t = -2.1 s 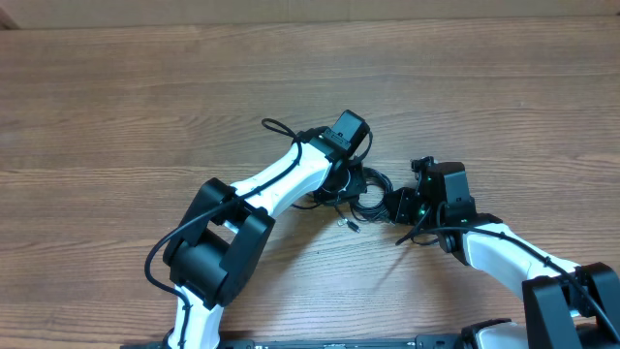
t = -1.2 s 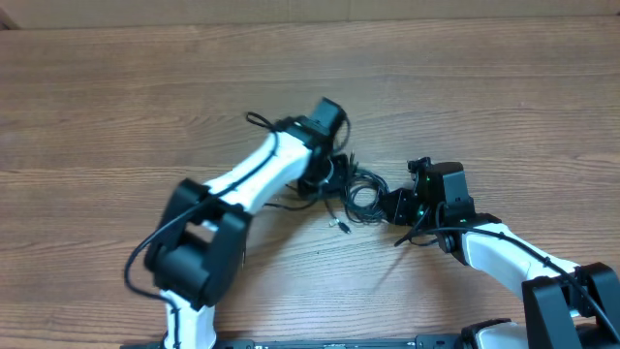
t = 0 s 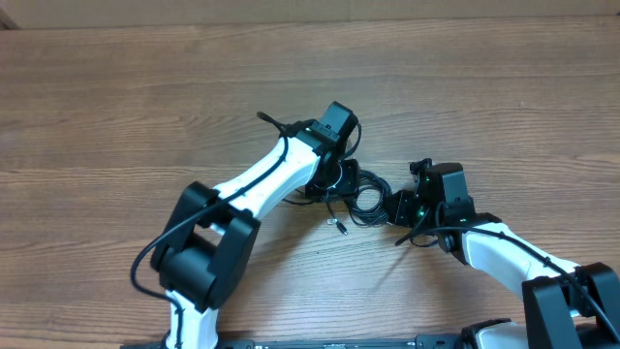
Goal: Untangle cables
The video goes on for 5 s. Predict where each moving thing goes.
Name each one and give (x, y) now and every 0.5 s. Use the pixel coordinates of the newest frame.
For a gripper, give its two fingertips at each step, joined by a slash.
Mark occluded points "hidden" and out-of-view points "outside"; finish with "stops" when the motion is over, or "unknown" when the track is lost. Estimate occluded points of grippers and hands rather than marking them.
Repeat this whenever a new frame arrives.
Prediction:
tangled black cables: (354, 198) (350, 196) (346, 194) (343, 192) (345, 192) (346, 191) (347, 191) (347, 191) (347, 192) (347, 191) (346, 185)
robot's left gripper: (340, 197)/(357, 194) (350, 201)/(350, 201) (337, 197)/(337, 197) (305, 170)/(305, 170) (314, 192)/(330, 187) (324, 180)/(338, 177) (304, 131)/(326, 127) (320, 166)/(339, 165) (328, 181)/(346, 181) (337, 185)/(338, 185) (336, 146)/(336, 146)

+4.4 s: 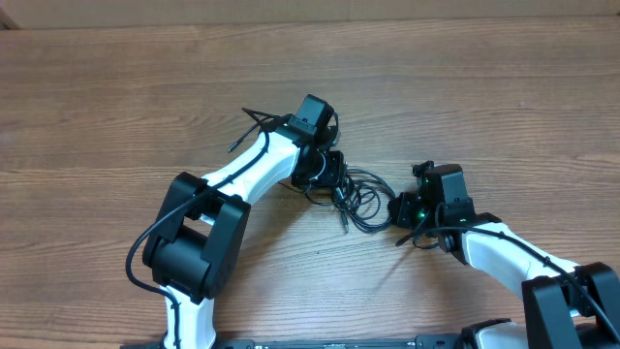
tangled black cables: (347, 192) (346, 187) (346, 181) (345, 183) (339, 190) (332, 191) (328, 185) (325, 179) (325, 179) (326, 180) (312, 165)
robot's left gripper: (338, 184)/(338, 184) (334, 157)/(334, 157) (330, 147)/(330, 147) (331, 156)/(331, 156) (317, 118)/(317, 118) (270, 116)/(270, 116) (207, 133)/(242, 120) (274, 127)/(309, 125) (298, 157)/(320, 158) (311, 162)/(311, 162) (310, 126)/(310, 126)
robot's right gripper: (394, 205)/(394, 205) (393, 205)/(393, 205) (392, 203)/(392, 203) (387, 204)/(398, 206) (384, 202)/(400, 205) (383, 202)/(400, 205) (383, 201)/(402, 204) (383, 201)/(402, 204) (383, 202)/(402, 204) (381, 202)/(403, 204) (376, 175)/(402, 171)

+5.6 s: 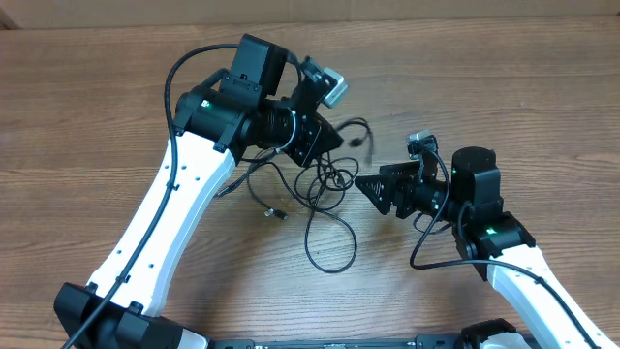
tangled black cables: (318, 184) (322, 192) (322, 194) (332, 196) (343, 198) (353, 200) (354, 201) (346, 183) (337, 174) (336, 179) (335, 188)
robot's left gripper: (338, 140)/(338, 140) (347, 140)/(348, 140) (279, 105)/(293, 107) (253, 116)/(281, 116) (285, 153)/(309, 154) (285, 186)/(309, 185) (317, 202)/(322, 202) (269, 134)/(269, 134) (77, 58)/(78, 58) outside (2, 123)/(32, 78)
robot's right gripper: (359, 180)/(380, 170) (370, 182)/(371, 182) (391, 193)/(391, 193) (413, 195)/(413, 195) (456, 220)/(456, 220) stops

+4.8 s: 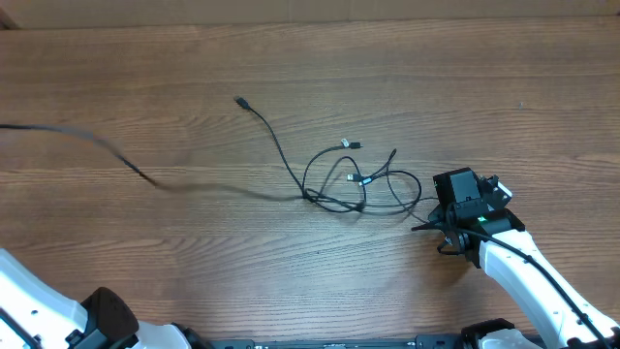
tangled black cables: (337, 182) (332, 196) (329, 204) (329, 204) (329, 204) (329, 204) (332, 199) (328, 185) (319, 173) (317, 179) (316, 182)
robot's left gripper: outside (82, 94)/(119, 61) (203, 100)/(244, 90) (249, 127)/(289, 125) (290, 195)/(327, 201) (308, 238)/(342, 237) (331, 223)/(332, 223) (338, 154)/(338, 154) (343, 149)/(343, 149) (376, 170)/(377, 170) (361, 185)/(361, 186)
robot's right gripper: (457, 220)/(457, 220) (448, 215)/(458, 224) (442, 211)/(462, 229) (431, 211)/(467, 242) (427, 195)/(467, 221) (435, 187)/(474, 214) (436, 185)/(474, 213) (412, 172)/(450, 192) (366, 177)/(396, 175) (374, 167)/(402, 171) (393, 154)/(421, 169)

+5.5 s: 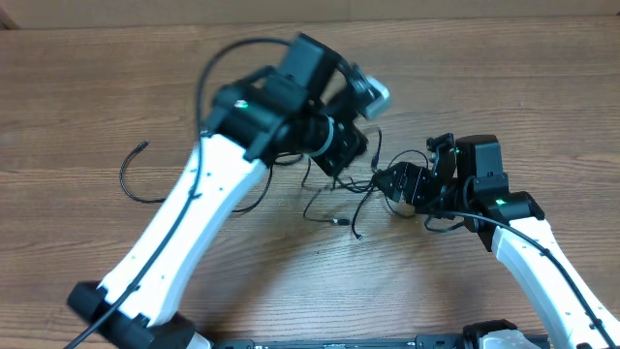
tangled black cables: (315, 184) (283, 186) (251, 187) (242, 193) (242, 193) (242, 193) (244, 189) (260, 179) (285, 168) (293, 167) (292, 167)
robot's left gripper: (357, 144)/(357, 145) (212, 72)/(212, 72) (169, 133)/(210, 118) (161, 156)/(206, 139) (212, 179)/(253, 180) (205, 195)/(239, 197) (235, 201)/(235, 201) (290, 85)/(290, 85) (313, 40)/(313, 40) stops
robot's right gripper: (376, 181)/(403, 192) (385, 190)/(417, 200) (386, 189)/(418, 198) (386, 189)/(419, 198) (386, 189)/(419, 198) (386, 189)/(419, 198) (386, 189)/(419, 198) (380, 189)/(413, 196) (365, 200)/(393, 196) (363, 181)/(390, 173) (357, 176)/(382, 170)

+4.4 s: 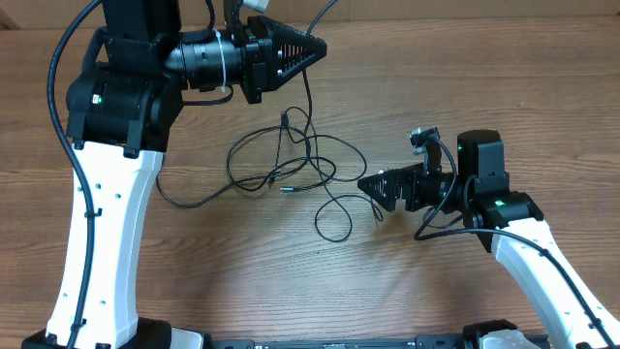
tangled black cables: (293, 167) (293, 167) (291, 168) (285, 170) (279, 172) (276, 175) (274, 178) stops
robot's left gripper: (315, 42)/(315, 42) (315, 42)/(315, 42) (315, 44)/(315, 44) (295, 58)/(295, 58) (145, 79)/(145, 79) outside/(6, 128) (39, 134)/(63, 106) (104, 128)/(151, 94) (160, 178)/(198, 139) (225, 217)/(256, 181) (210, 234)/(241, 204)
robot's right gripper: (362, 183)/(388, 174) (362, 174)/(387, 169) (344, 178)/(366, 170) (348, 187)/(374, 180) (369, 212)/(398, 209) (416, 210)/(448, 222) (421, 205)/(454, 222) stops

